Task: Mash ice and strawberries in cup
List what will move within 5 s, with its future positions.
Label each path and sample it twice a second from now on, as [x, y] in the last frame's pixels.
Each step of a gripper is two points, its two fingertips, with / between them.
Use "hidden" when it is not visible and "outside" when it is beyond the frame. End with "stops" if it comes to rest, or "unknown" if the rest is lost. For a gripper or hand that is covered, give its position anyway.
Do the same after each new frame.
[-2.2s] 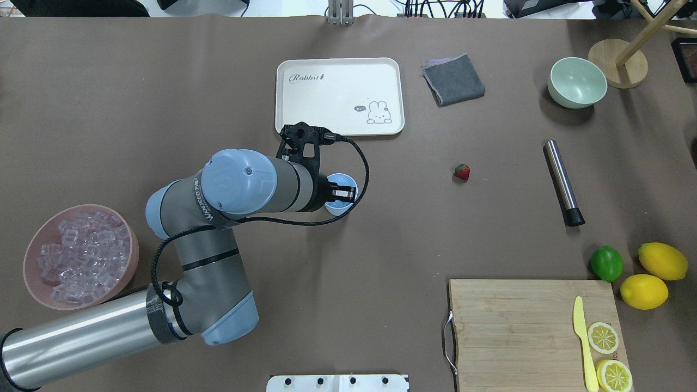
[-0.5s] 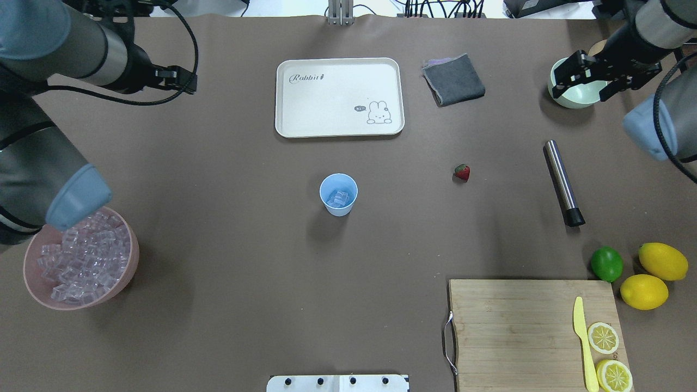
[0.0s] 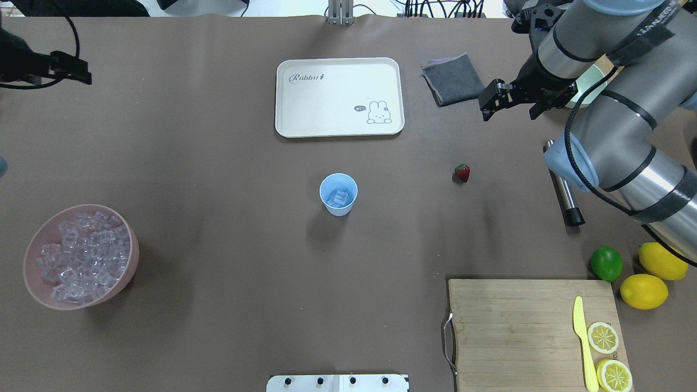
red strawberry: [462, 172] [462, 172] [462, 172] [462, 172] [462, 172] [462, 172] [466, 165] [440, 139] [383, 133] [346, 162] [338, 178]
robot's left gripper: [41, 80]/[87, 80] outside/[12, 97] outside/[5, 98] outside/[3, 99] outside/[2, 99] outside/[2, 99] outside/[2, 99] outside/[1, 99] outside outside outside
robot's right gripper: [485, 118]/[528, 117] [456, 148]/[496, 144] [448, 166]/[484, 162] [441, 178]/[476, 173] [443, 173]/[478, 168] [446, 171]/[477, 167] [454, 167]/[467, 166] [441, 136]/[454, 135] [371, 125]/[385, 124] [328, 160]/[343, 158] [323, 180]/[338, 177]

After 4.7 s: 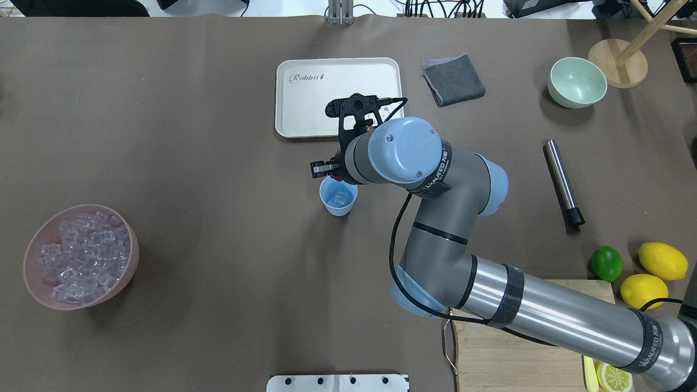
red strawberry: [337, 173] [338, 180] [340, 187] stops
robot's right gripper: [324, 169]/[339, 167] [324, 181]/[339, 179] [315, 180]/[350, 174] [348, 142]/[391, 139] [449, 99]/[492, 98] [524, 111]/[566, 110] [551, 134]/[590, 134] [549, 141]/[586, 141] [541, 150]/[578, 148] [539, 156]/[575, 154] [542, 159]/[569, 158]

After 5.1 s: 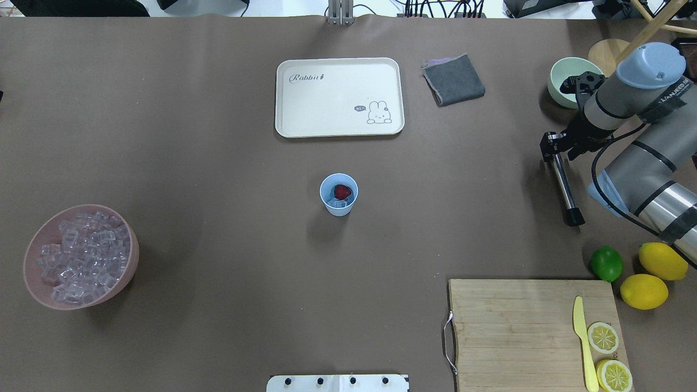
steel muddler with black tip: [563, 183] [563, 183] [561, 155] [549, 110] [500, 82] [419, 100] [366, 126] [352, 138] [338, 150] [335, 146] [331, 143]
robot's left gripper: outside outside/[3, 99] outside/[4, 100] outside/[3, 101] outside outside outside outside outside stops
robot's right gripper: [543, 160]/[567, 159] [544, 162]/[562, 161] [541, 147]/[552, 146] [534, 83]/[545, 83] [491, 40]/[504, 37] [392, 72]/[403, 66] [339, 108]/[351, 101] [334, 121]/[345, 114] [325, 127]/[336, 119] [324, 122]/[335, 113] [315, 122]/[327, 113]

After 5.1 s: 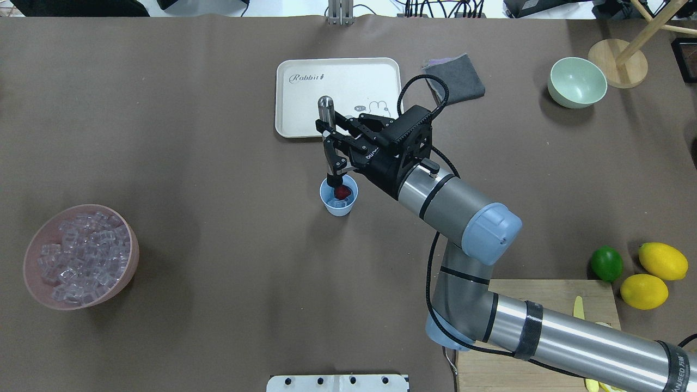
steel muddler with black tip: [330, 143] [333, 152] [335, 160] [335, 164] [328, 157] [327, 140] [329, 130] [329, 150] [330, 159] [329, 160] [326, 140]
robot's right gripper: [315, 122]/[327, 114] [316, 131]/[327, 124] [320, 139]/[331, 131] [318, 144]/[329, 137] [310, 135]/[322, 127] [309, 108]/[321, 100] [314, 109]/[326, 101] [314, 129]/[325, 122] [315, 140]/[326, 132] [316, 143]/[327, 136] [312, 120]/[324, 113]

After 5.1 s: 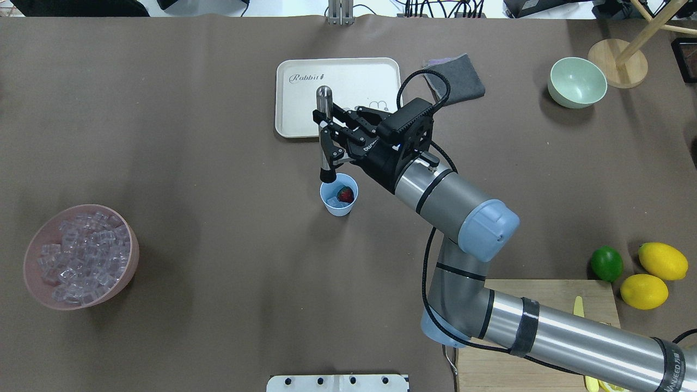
steel muddler with black tip: [326, 135] [346, 88] [417, 59] [499, 90] [549, 129] [562, 157] [570, 168] [566, 173] stops
robot's right gripper: [312, 113]/[324, 106] [324, 55]/[338, 50] [407, 32]/[420, 27] [485, 63]/[496, 60] [535, 106]/[547, 105] [547, 138]/[559, 138] [554, 150]/[565, 150] [553, 151]/[572, 150] [569, 128]/[608, 124] [667, 112]/outside outside

